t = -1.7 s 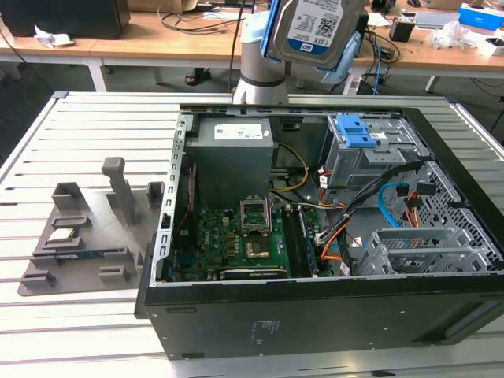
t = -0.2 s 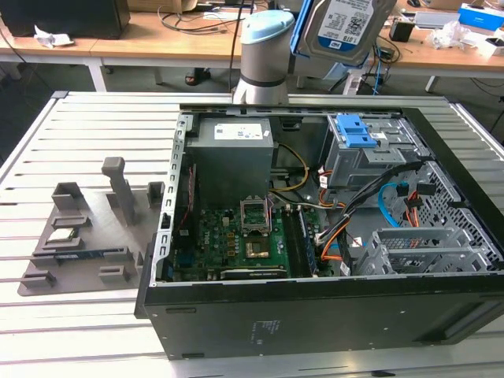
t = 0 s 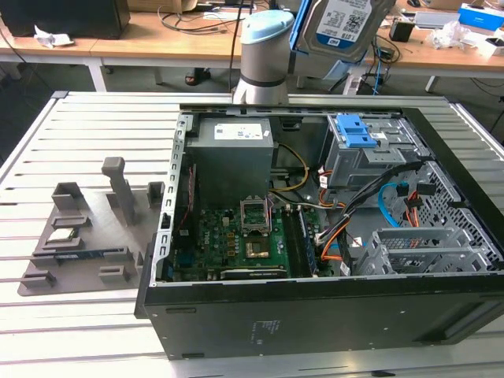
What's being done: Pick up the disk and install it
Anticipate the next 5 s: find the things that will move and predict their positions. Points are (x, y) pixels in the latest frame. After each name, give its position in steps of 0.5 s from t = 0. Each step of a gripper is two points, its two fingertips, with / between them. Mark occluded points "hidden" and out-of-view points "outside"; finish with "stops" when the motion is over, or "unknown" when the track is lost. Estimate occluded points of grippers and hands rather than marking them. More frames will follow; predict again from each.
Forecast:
hard disk in blue caddy: (347, 3) (352, 7) (357, 11) (360, 16) (364, 20) (367, 24) (370, 28) (374, 32) (377, 37) (381, 42) (385, 47)
black two-finger gripper: outside outside outside outside outside outside (391, 6)/(387, 0) (394, 10)/(389, 1) (398, 15)/(392, 4) (402, 21)/(396, 9) (407, 26)/(401, 14)

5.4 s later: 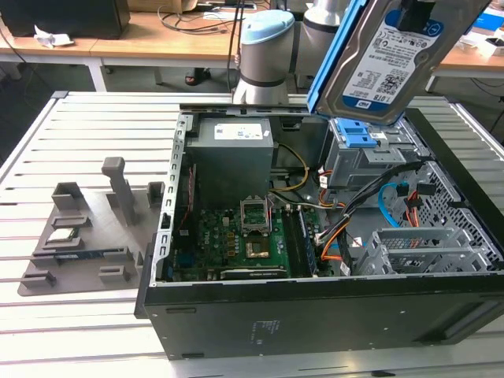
hard disk in blue caddy: (387, 51) (391, 56) (397, 64) (402, 72) (407, 79) (412, 85) (416, 91) (420, 97) (423, 103) (427, 110) (438, 120)
black two-finger gripper: (410, 31)/(404, 18) (415, 36)/(409, 23) (422, 45)/(415, 31) (429, 54)/(421, 40) (436, 62)/(427, 48) (442, 70)/(433, 55) (448, 76)/(439, 61) (453, 83)/(444, 67) (458, 91)/(449, 75) (464, 99)/(455, 82) (476, 111)/(466, 93)

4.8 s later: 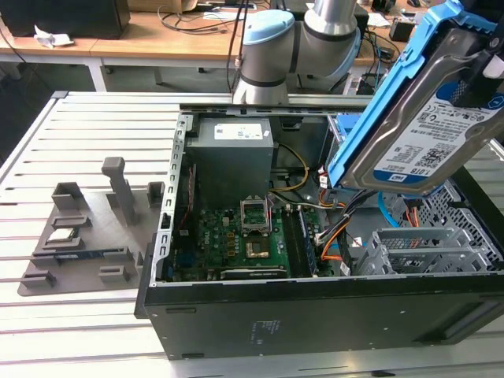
hard disk in blue caddy: (432, 116) (447, 126) (462, 135) (475, 144) (481, 150) (487, 156) (493, 162) (498, 169) (500, 175) (501, 178) (502, 181)
black two-finger gripper: (469, 106)/(460, 89) (486, 117)/(476, 100) (497, 127)/(491, 110) (502, 135)/(502, 118) outside outside outside outside outside outside outside

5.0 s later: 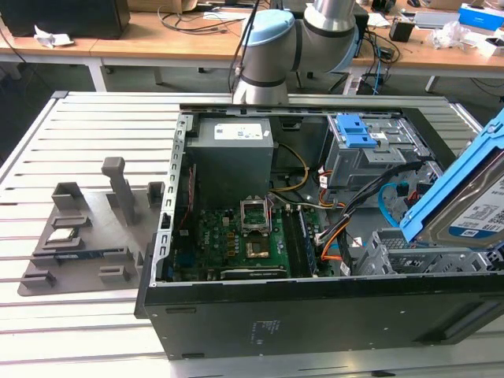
hard disk in blue caddy: (502, 181) (499, 185) (496, 188) (485, 178) (484, 182) (483, 182) (483, 182) (483, 182) (483, 182) (480, 182) (477, 182)

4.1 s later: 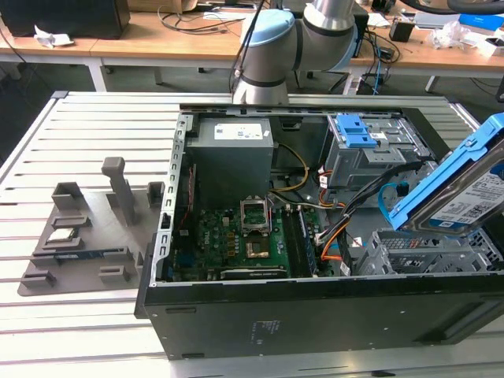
hard disk in blue caddy: (483, 182) (479, 182) (476, 182) (473, 182) (469, 182) (469, 184) (471, 186) (469, 192) (463, 198) (459, 204) (454, 209)
black two-finger gripper: (502, 177)/(502, 162) (502, 178)/(500, 163) (500, 179)/(496, 164) (499, 180)/(492, 165) (497, 181)/(488, 166) (497, 183)/(487, 168) (498, 186)/(489, 171) (494, 192)/(484, 177) (489, 198)/(479, 183) (483, 204)/(474, 189) (477, 209)/(469, 195)

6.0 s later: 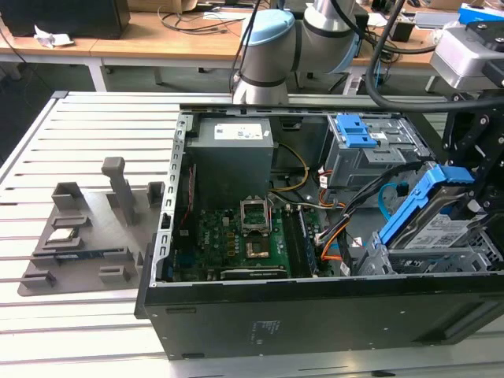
hard disk in blue caddy: (442, 217) (436, 220) (429, 230) (423, 238) (418, 244) (414, 249) (411, 255) stops
black two-finger gripper: (460, 219)/(452, 204) (451, 222)/(444, 207) (451, 226)/(435, 200) (449, 227)/(429, 195) (447, 225)/(428, 195) (445, 223)/(427, 195) (439, 213)/(425, 193) (431, 199)/(423, 192) (426, 196)/(423, 191) (429, 196)/(425, 189) (434, 196)/(427, 187)

